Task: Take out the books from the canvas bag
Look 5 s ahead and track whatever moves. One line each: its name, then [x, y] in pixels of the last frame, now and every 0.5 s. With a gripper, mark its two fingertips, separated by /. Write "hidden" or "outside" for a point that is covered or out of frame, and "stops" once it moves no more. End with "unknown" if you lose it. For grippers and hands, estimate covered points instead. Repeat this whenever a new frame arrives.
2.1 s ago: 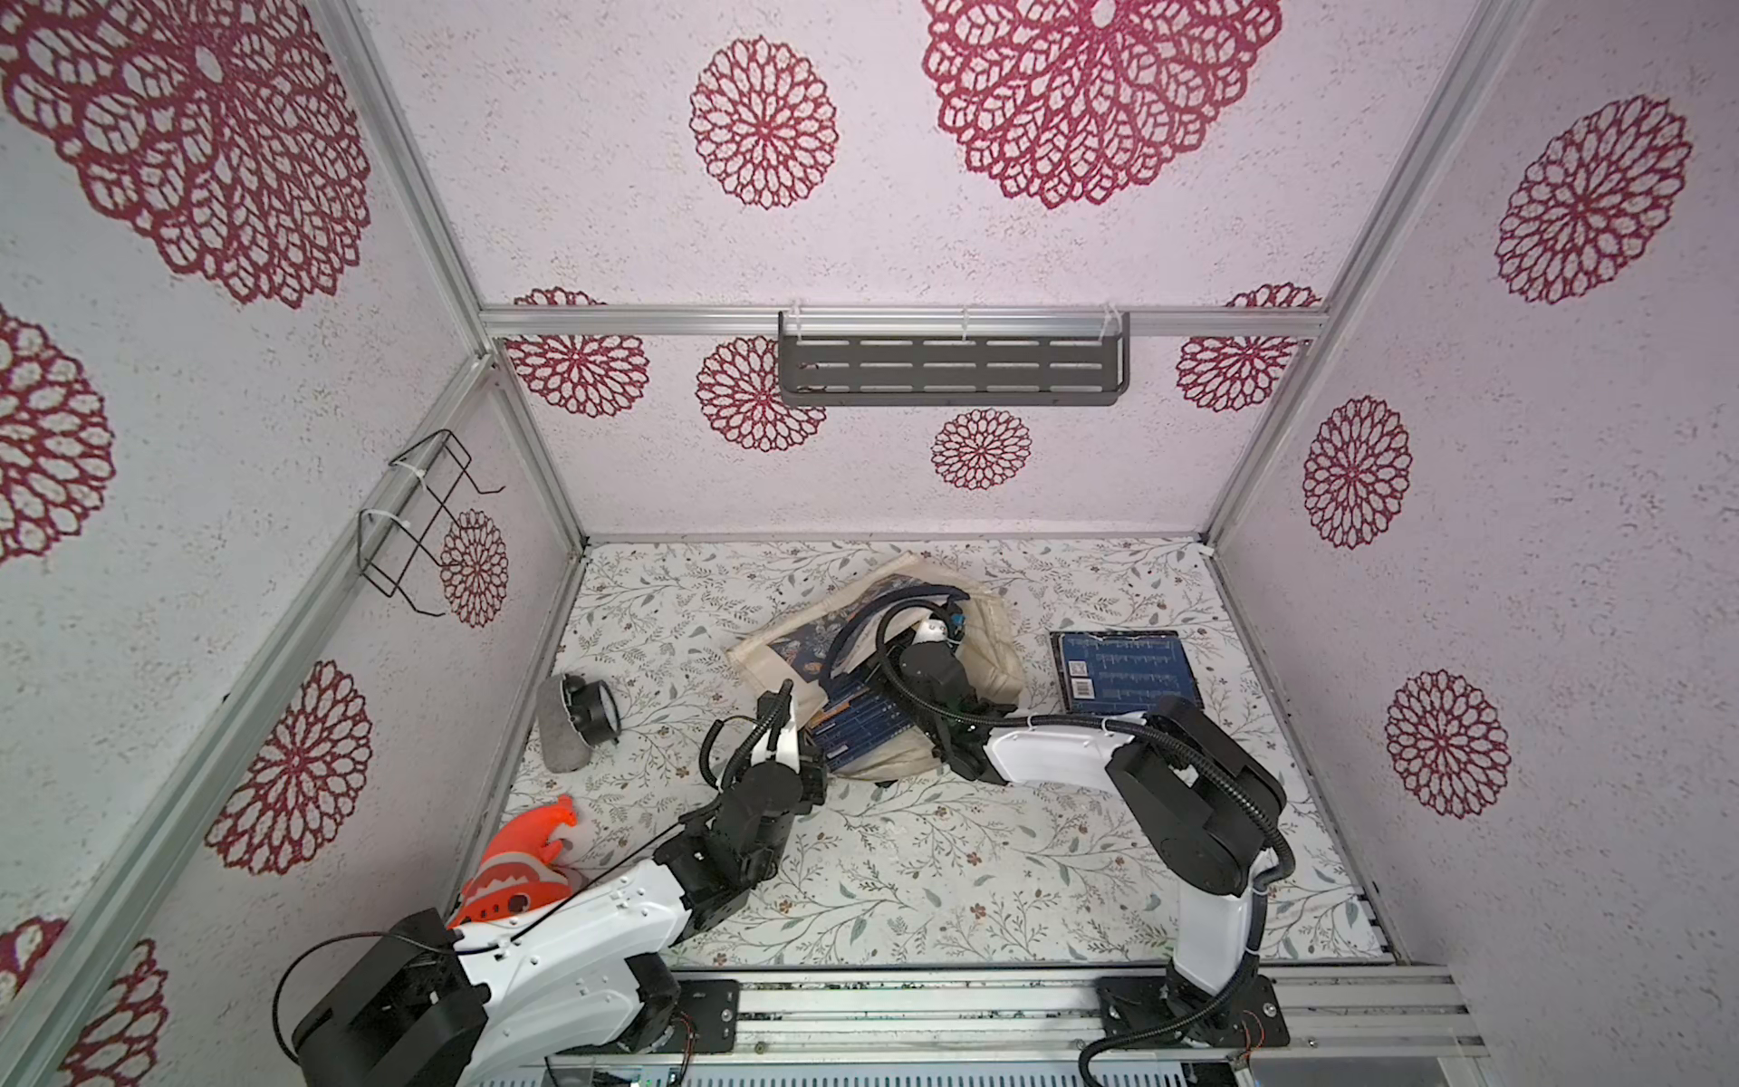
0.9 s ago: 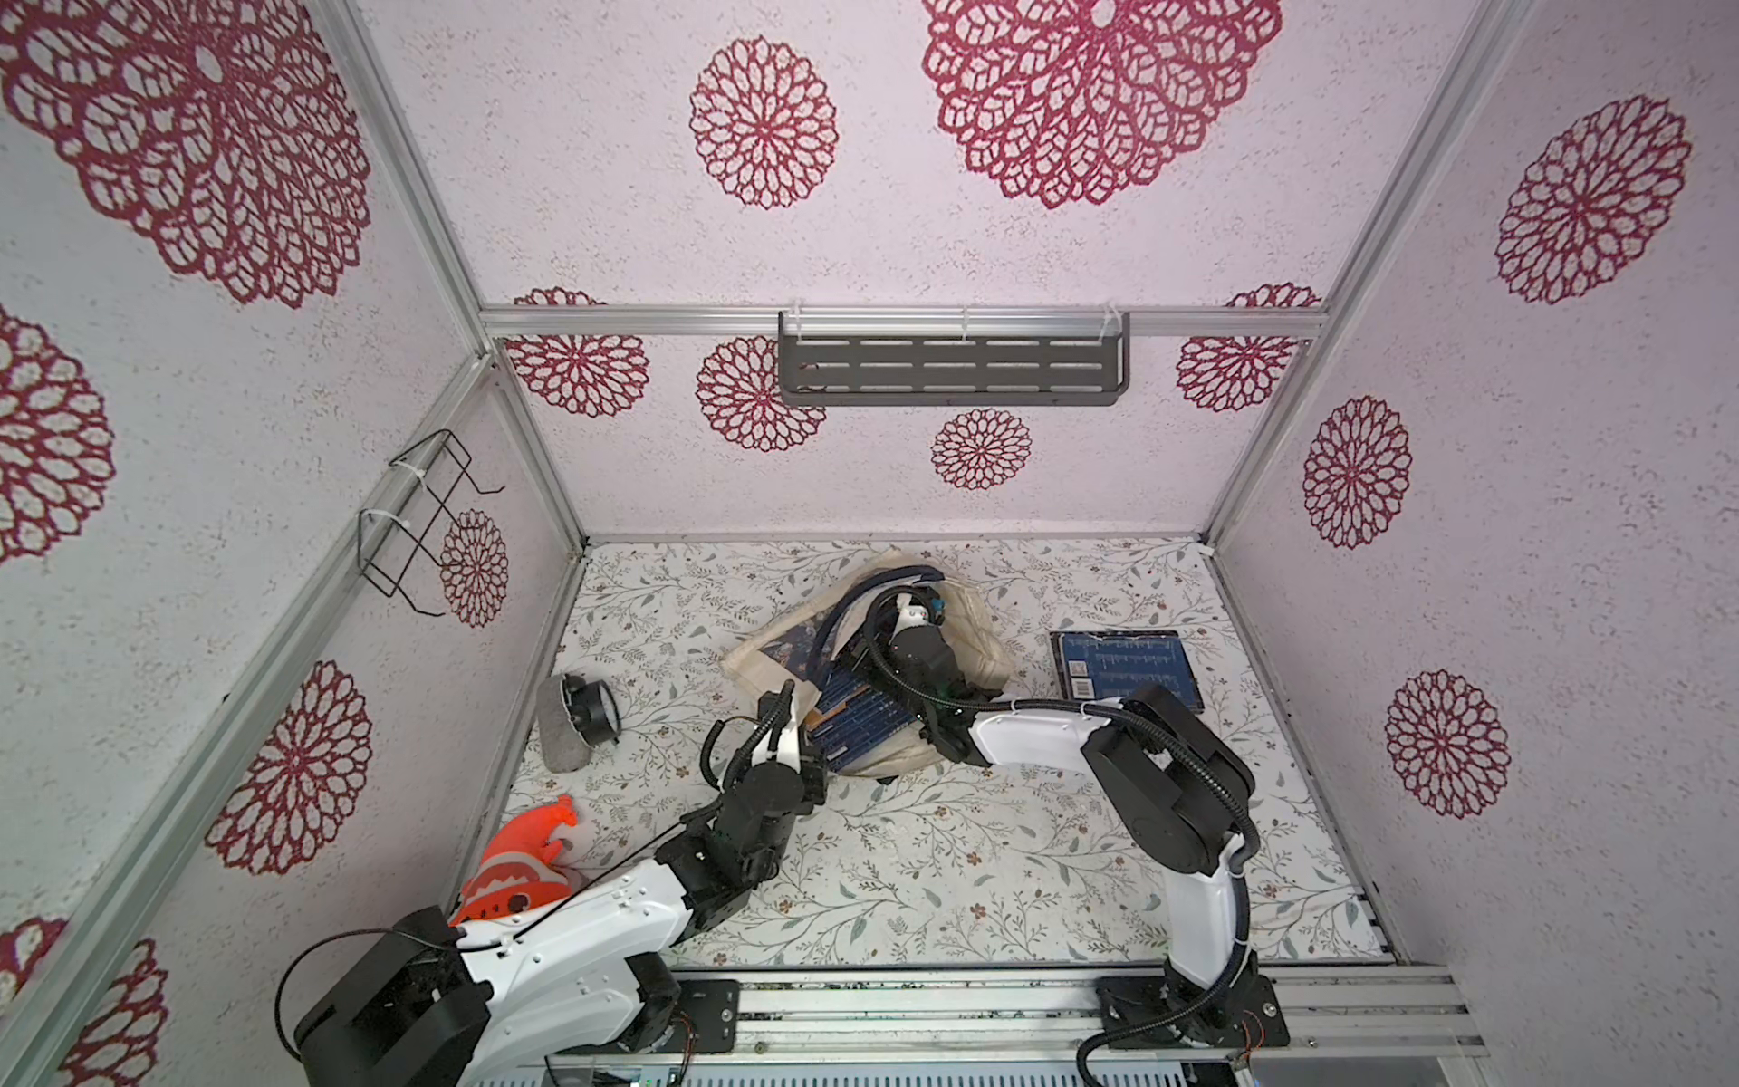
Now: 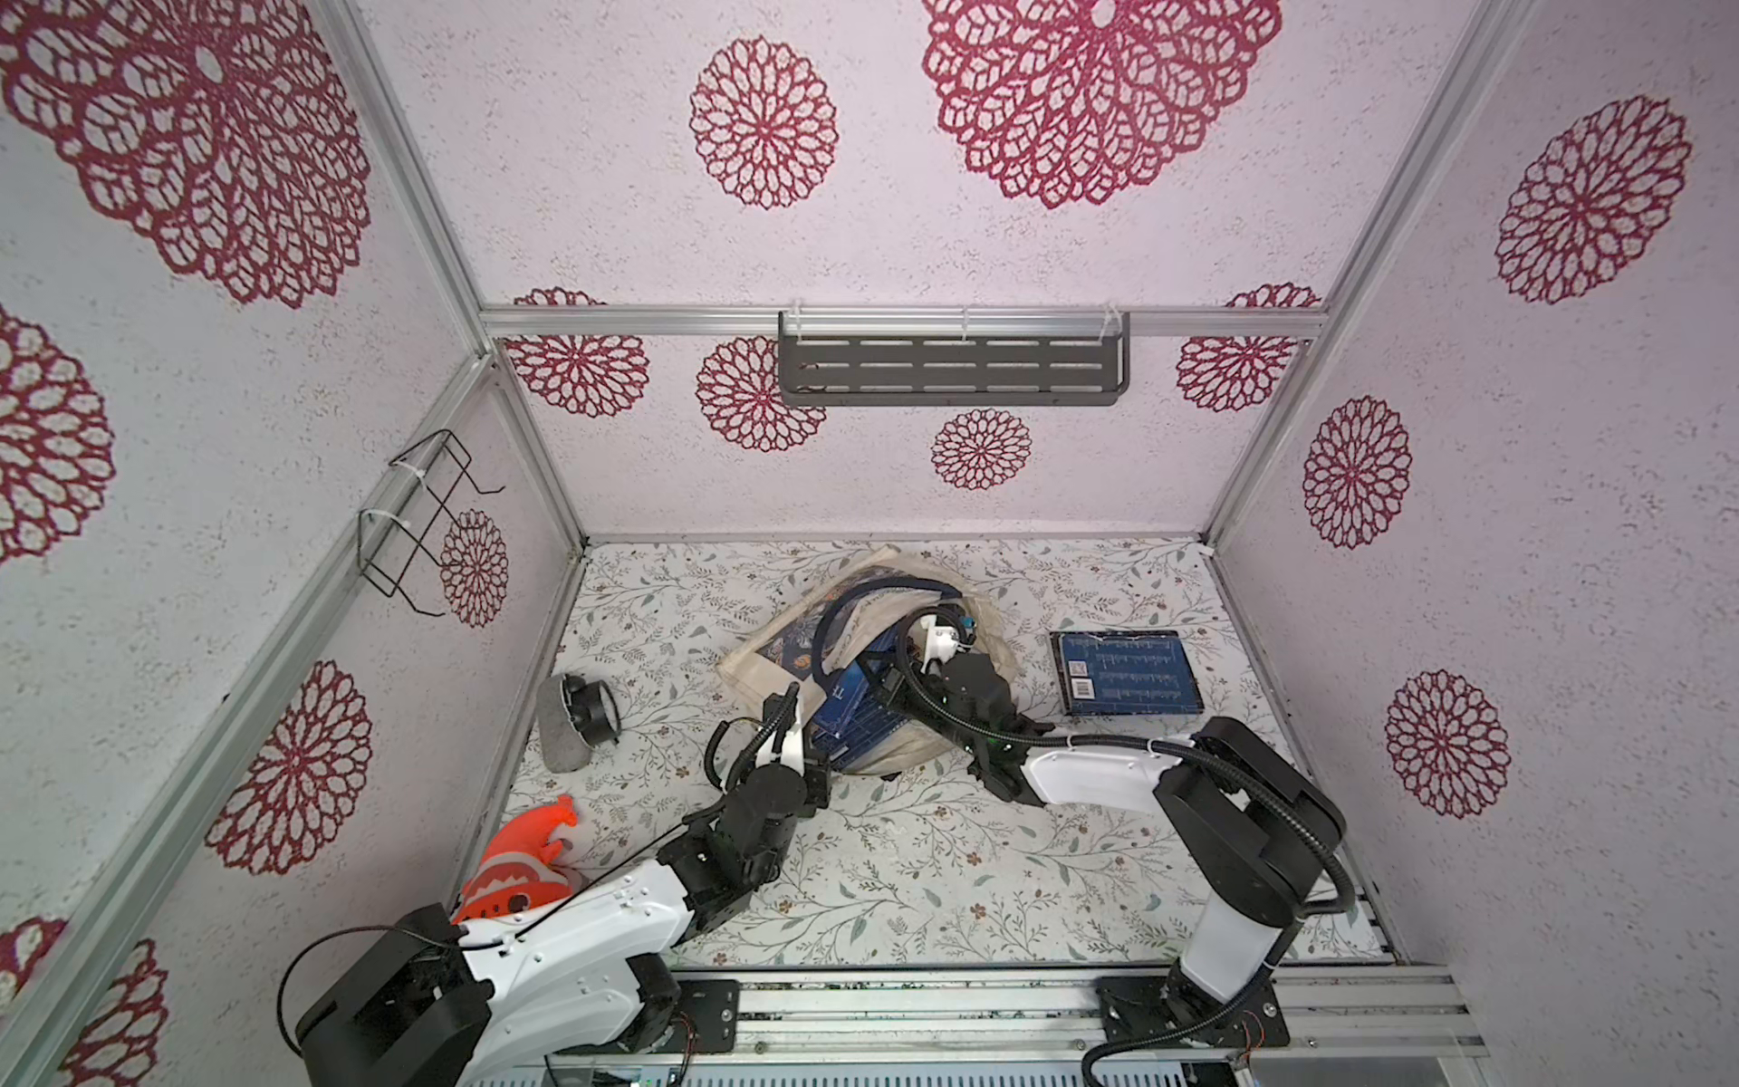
blue Little Prince book: [859, 677] [886, 677] [997, 642] [1109, 657] [1152, 732] [1156, 748] stops
robot's right gripper: [861, 655]/[864, 657] [904, 677]/[908, 676] [994, 686]/[998, 684] [1148, 695]/[1152, 698] [1156, 759]/[1159, 764] [1159, 784]/[1161, 790] [1157, 795]/[1158, 801] [1152, 778]/[1156, 793] [1146, 754]/[1158, 804] [1154, 729]/[1174, 794] [1060, 685]/[1091, 729]

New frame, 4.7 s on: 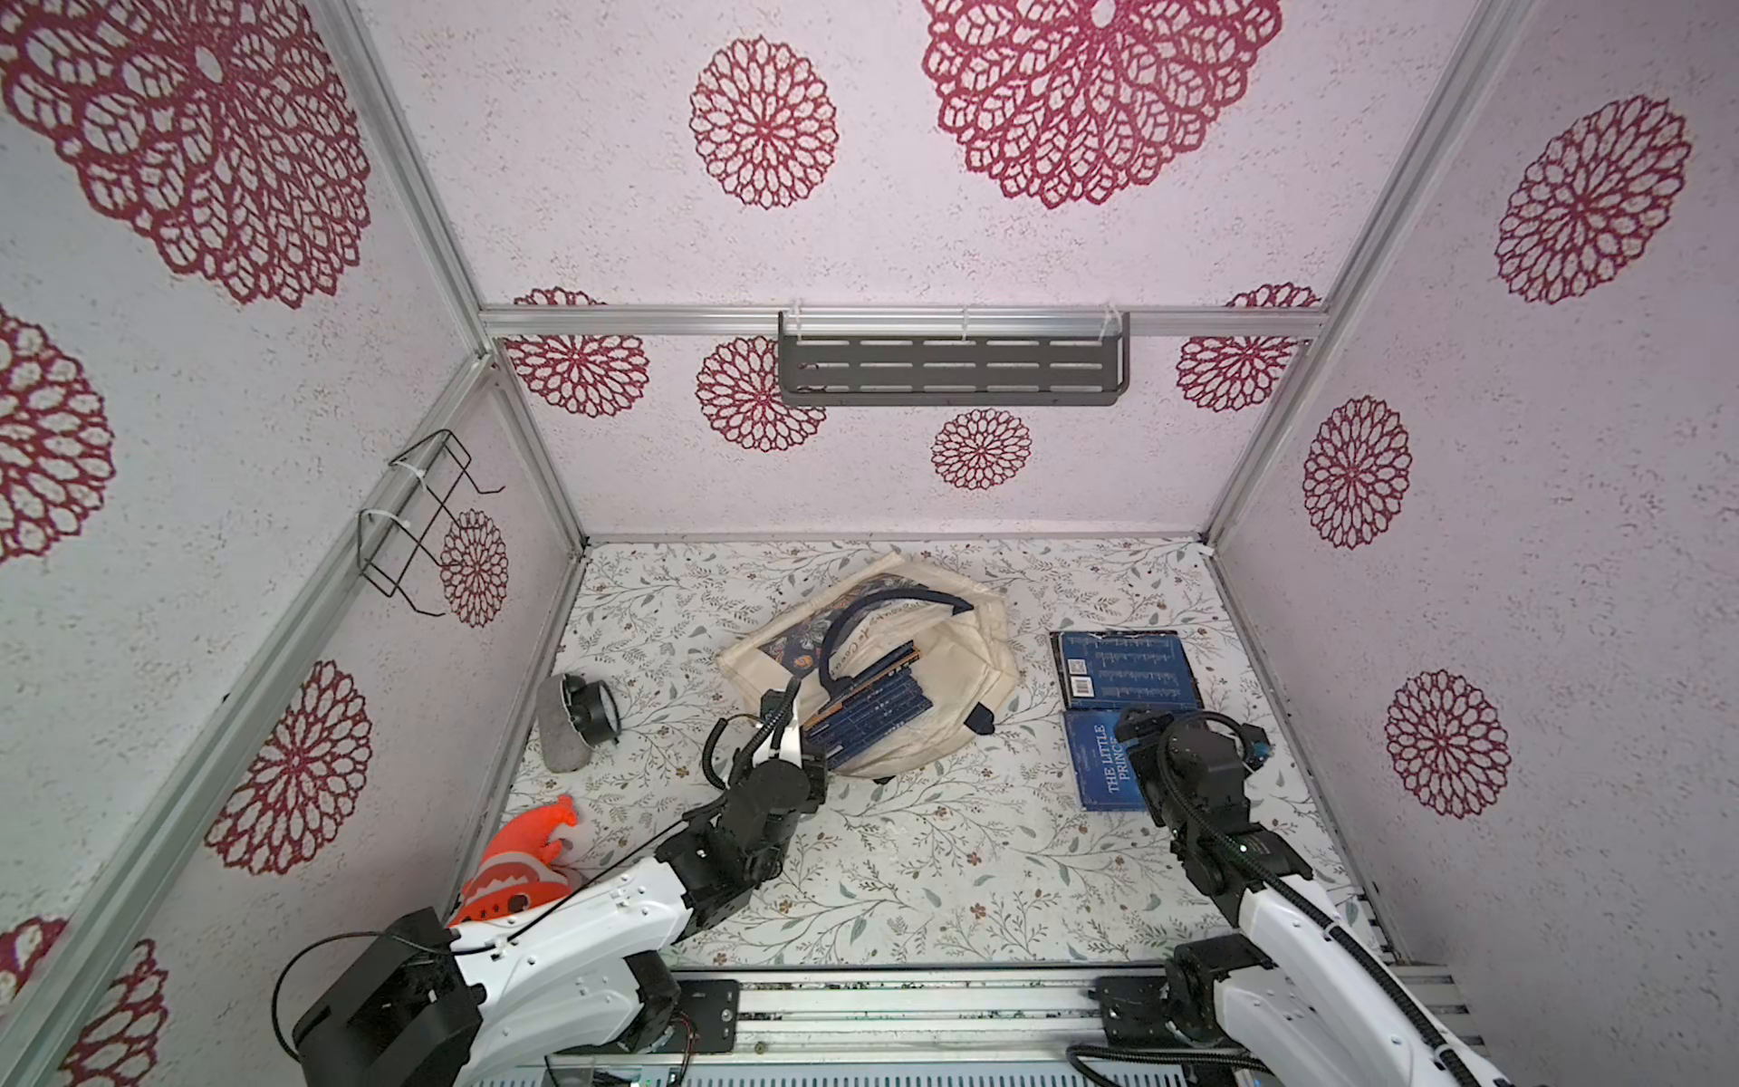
purplish navy book: [851, 682] [851, 682] [851, 682] [851, 682] [851, 682] [851, 682] [848, 678] [852, 674] [872, 674] [927, 682] [1076, 652]
robot's right gripper: [1125, 710]/[1151, 768] [1003, 678]/[1037, 713] [890, 677]/[921, 696] [851, 668]/[874, 681] [841, 656]/[854, 664] [832, 637]/[843, 644] [829, 634]/[832, 636] [851, 648]/[854, 650] [880, 678]/[883, 679] [940, 703]/[943, 703] [1074, 694]/[1078, 694]

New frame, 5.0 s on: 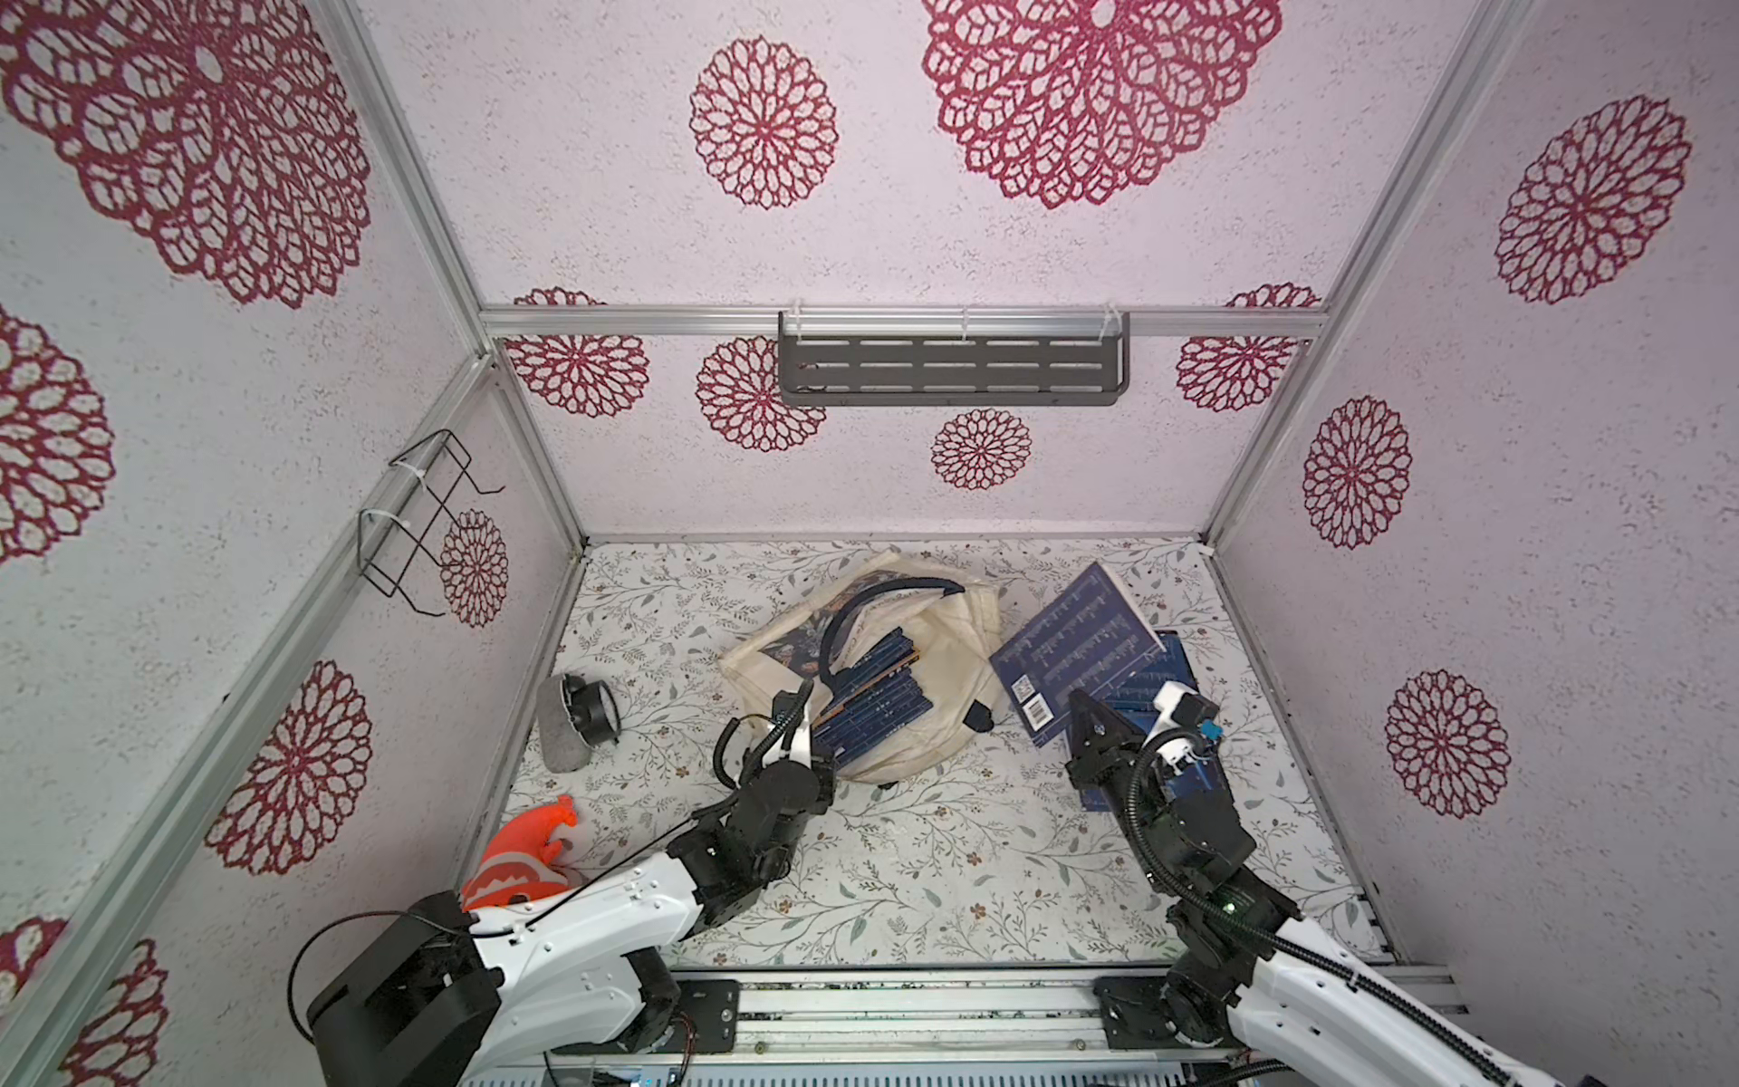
purplish navy book: [1076, 652] [1140, 710] [1158, 745] [1150, 756] stops
robot's right gripper: [1073, 694]/[1078, 694] [1153, 745]/[1156, 748] [1147, 776]/[1149, 780] [1143, 779]/[1144, 784] [1142, 776]/[1145, 798] [1140, 785]/[1145, 811] [1141, 778]/[1147, 814] [1137, 763]/[1153, 822] [1103, 724]/[1131, 780] [992, 718]/[1028, 748] [901, 712]/[931, 729]

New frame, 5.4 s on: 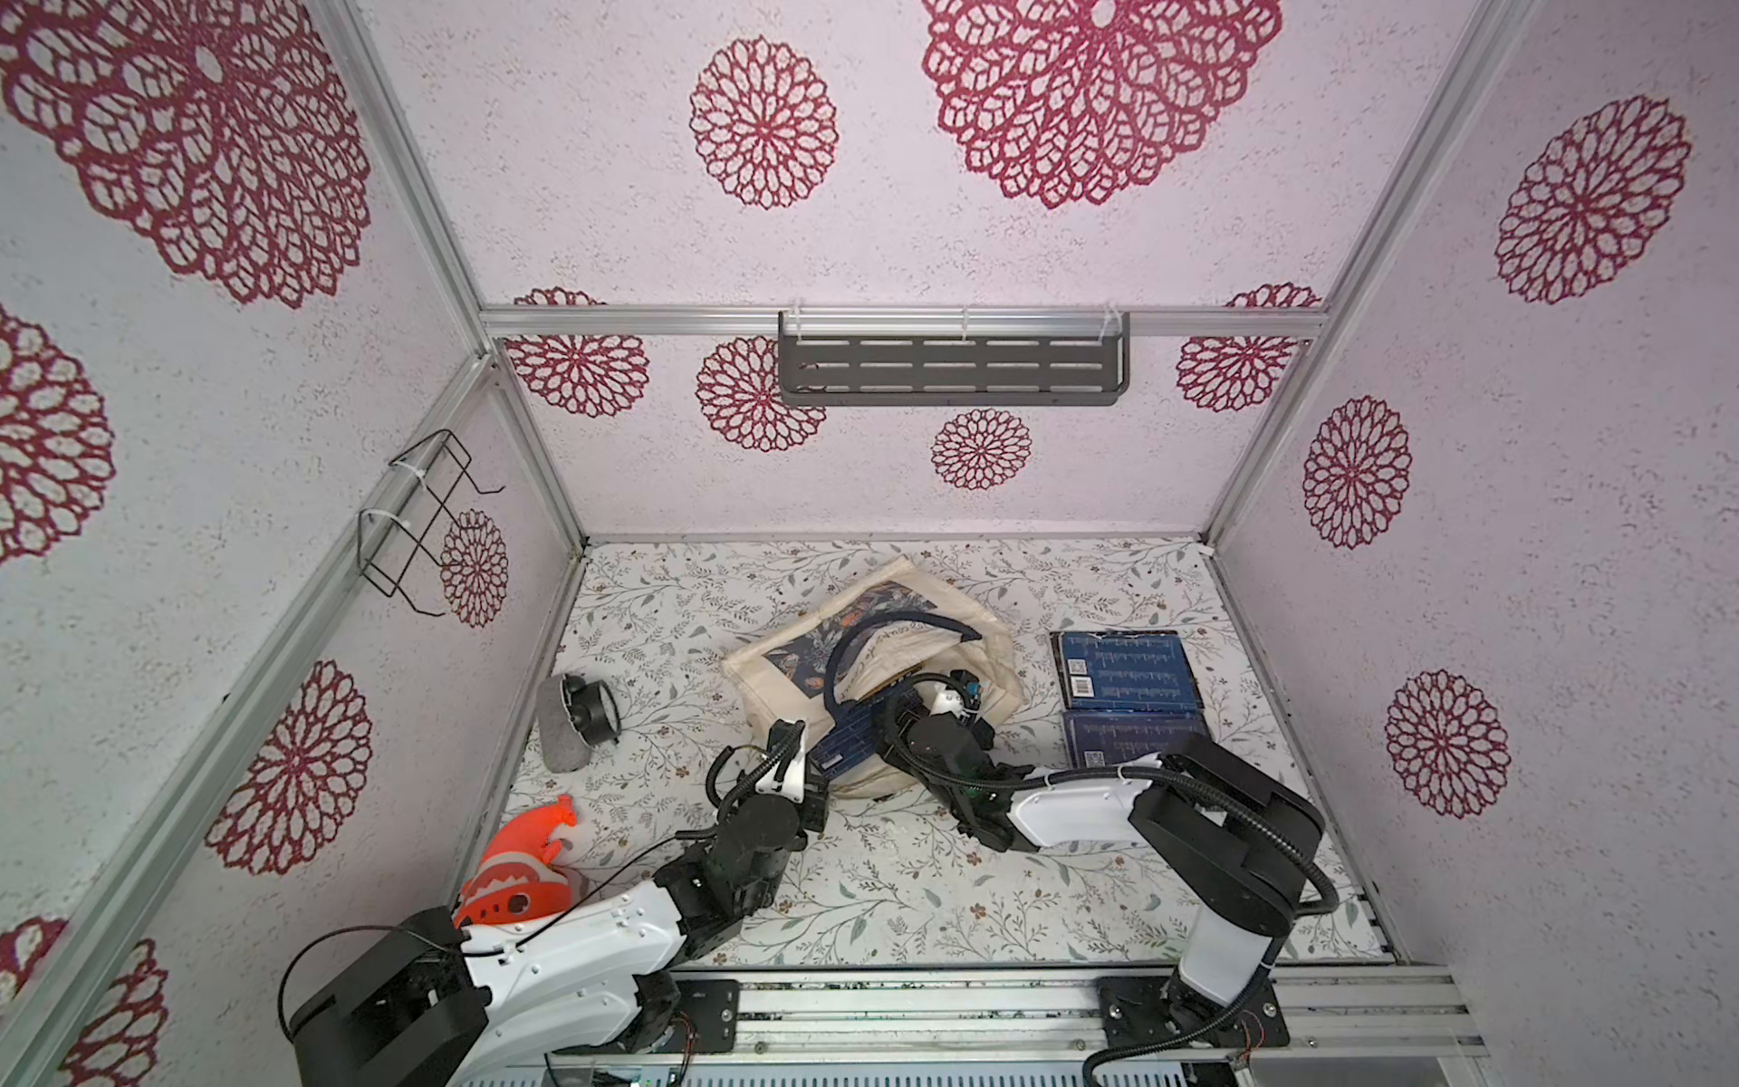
dark blue book: [867, 723] [866, 724] [864, 726] [864, 727] [866, 729] [872, 732] [876, 735] [896, 738] [963, 722] [1074, 703] [1151, 726]
robot's right gripper: [875, 711]/[902, 726] [877, 715]/[898, 730] [882, 729]/[901, 747] [876, 736]/[895, 752] [876, 729]/[882, 735] [901, 730]/[907, 735] [886, 741]/[903, 754] [903, 741]/[907, 745] [957, 727]/[961, 729] [1080, 714]/[1085, 717] [1152, 746]/[1156, 751]

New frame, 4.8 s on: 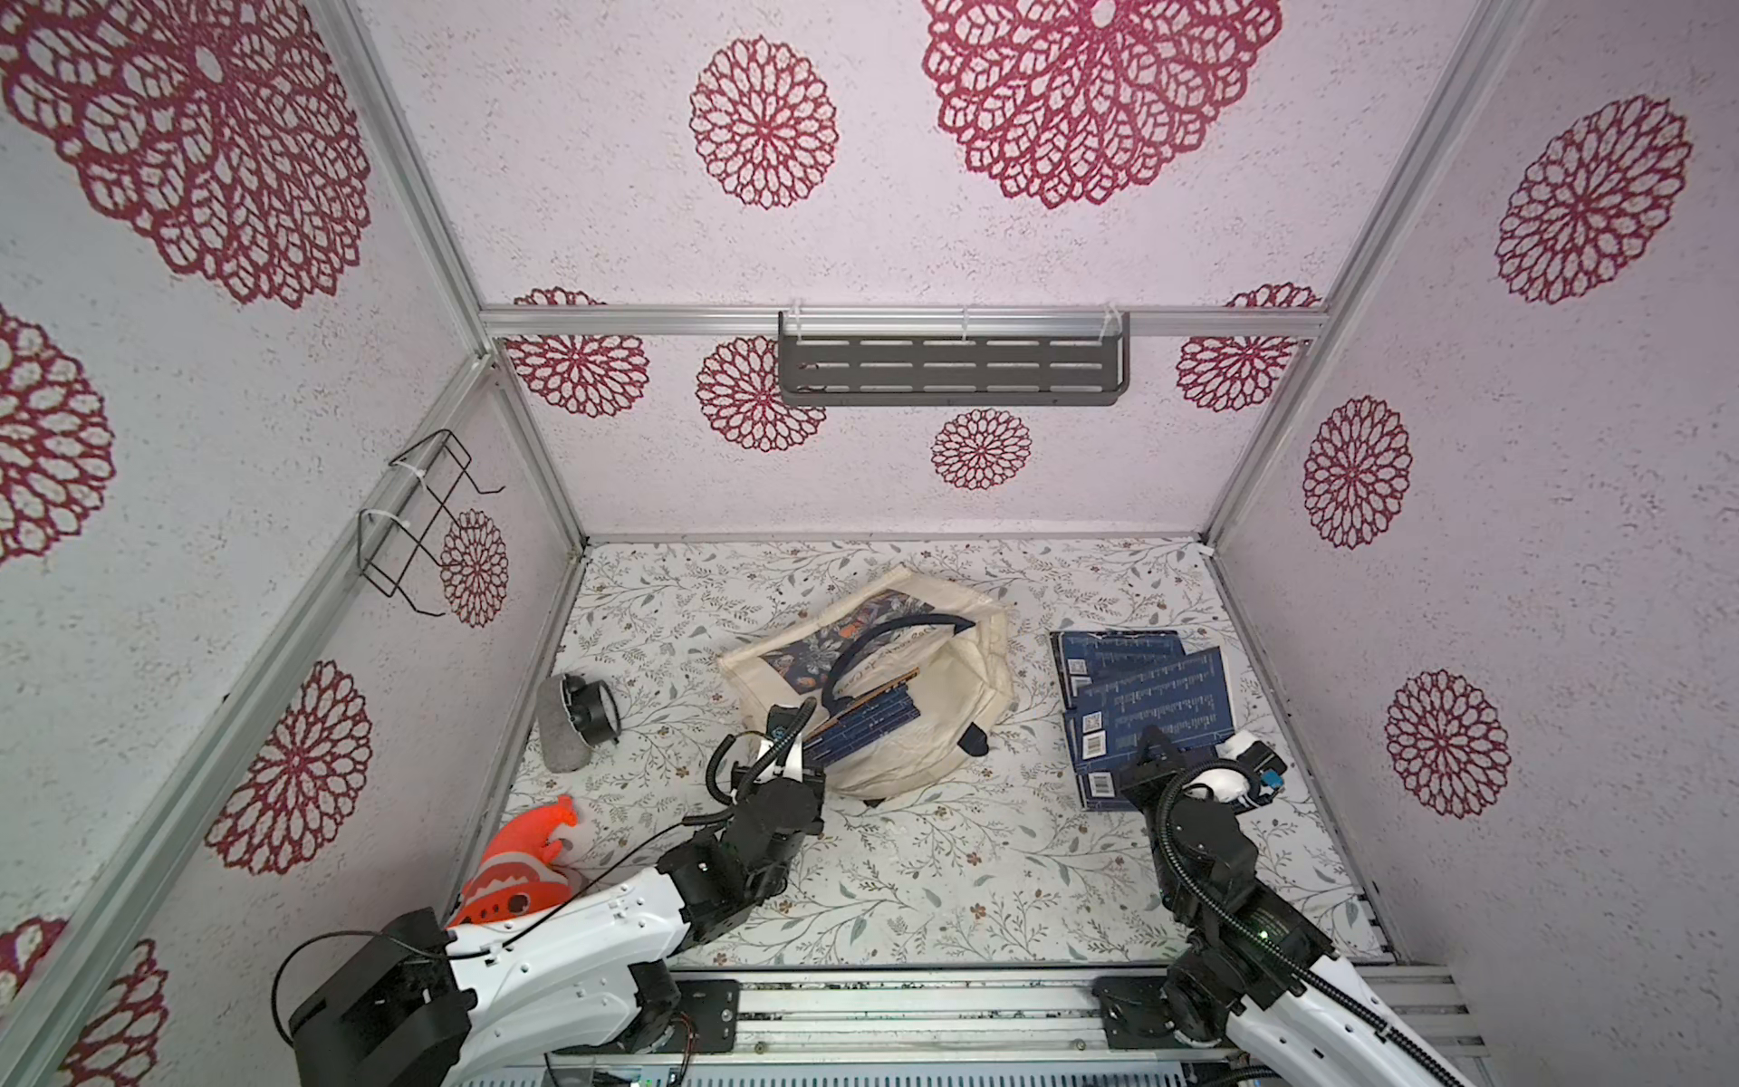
dark blue book: [1152, 715] [1148, 742] [1147, 757] stops
robot's right gripper: [1145, 731]/[1149, 735] [1150, 763]/[1154, 768] [1153, 774]/[1156, 780] [1149, 769]/[1157, 794] [1146, 760]/[1163, 801] [1140, 755]/[1163, 808] [1146, 738]/[1173, 797] [1039, 715]/[1075, 752] [925, 722]/[963, 744] [858, 719]/[891, 739] [837, 698]/[866, 717]

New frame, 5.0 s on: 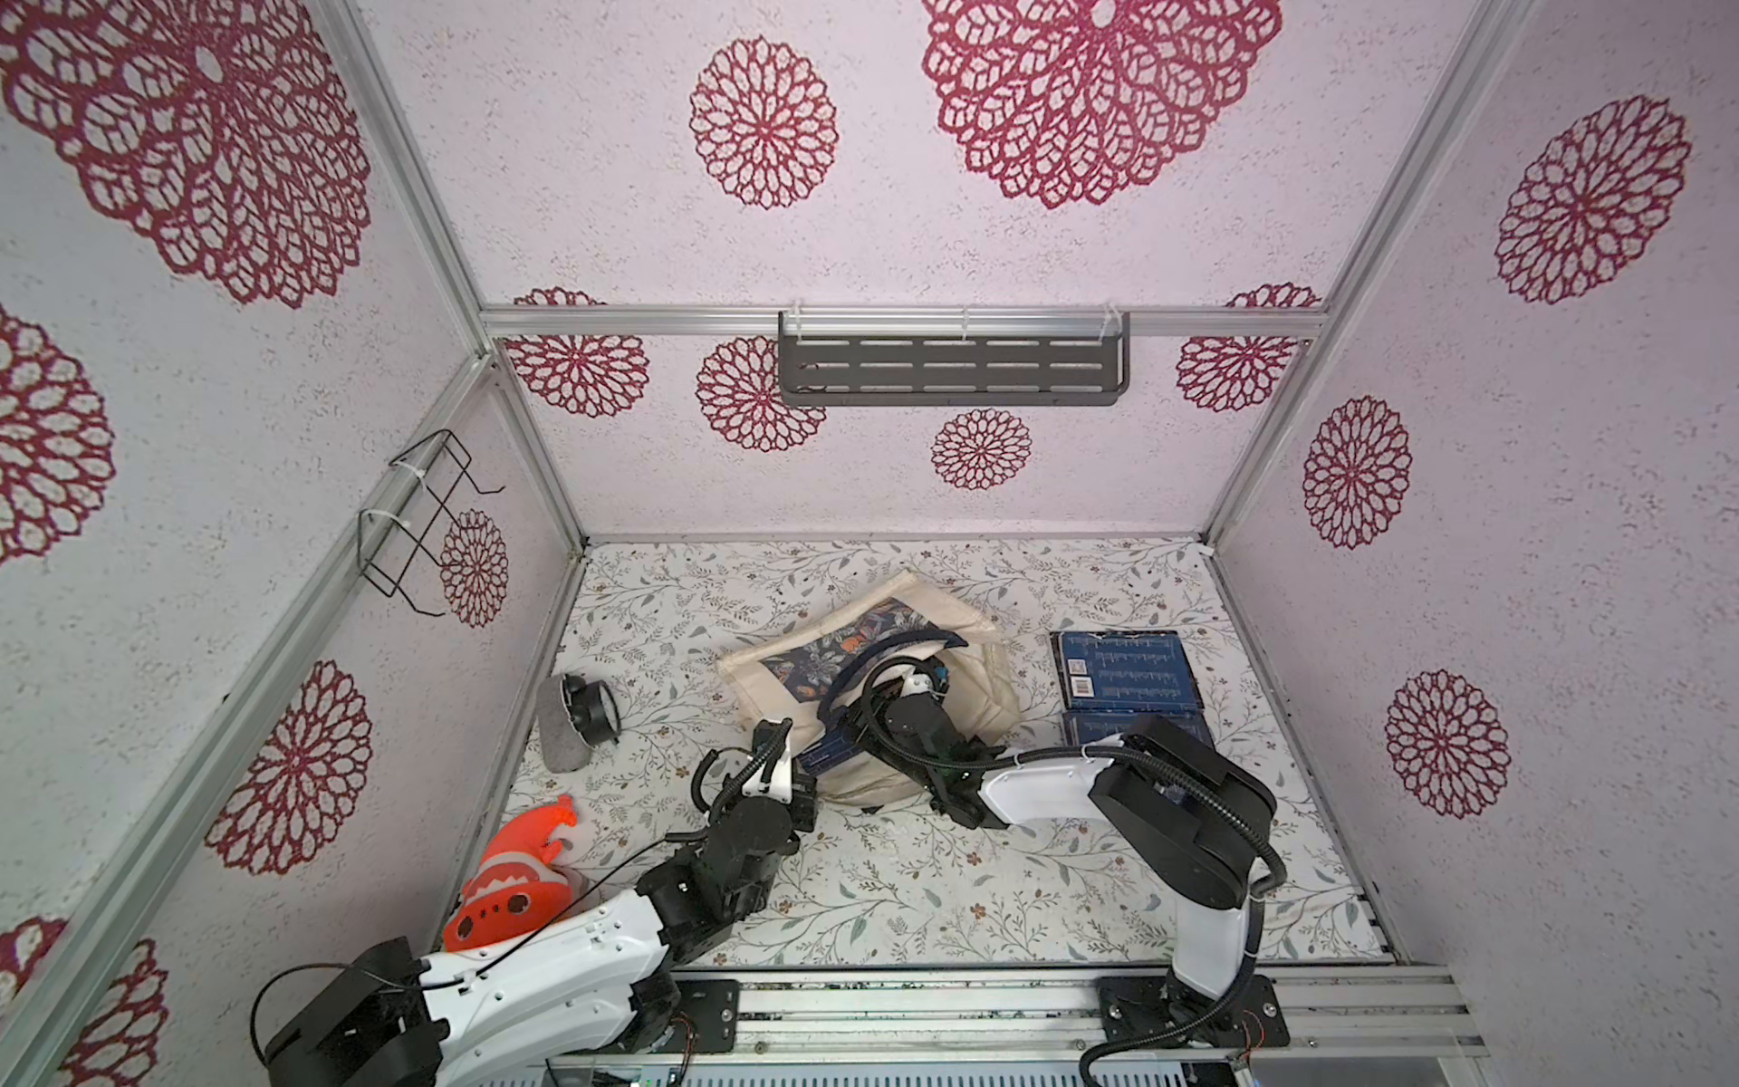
dark blue book: [853, 723] [853, 723] [853, 723] [853, 723] [853, 723] [853, 723] [852, 722] [849, 718] [845, 712] [859, 696] [897, 690]
robot's right gripper: [837, 698]/[866, 717] [844, 692]/[864, 705] [844, 675]/[862, 688] [835, 667]/[852, 682] [839, 674]/[856, 692] [835, 672]/[849, 687] [837, 666]/[847, 675] [823, 646]/[837, 658] [827, 658]/[831, 661] [848, 675]/[852, 676] [900, 705]/[904, 705]

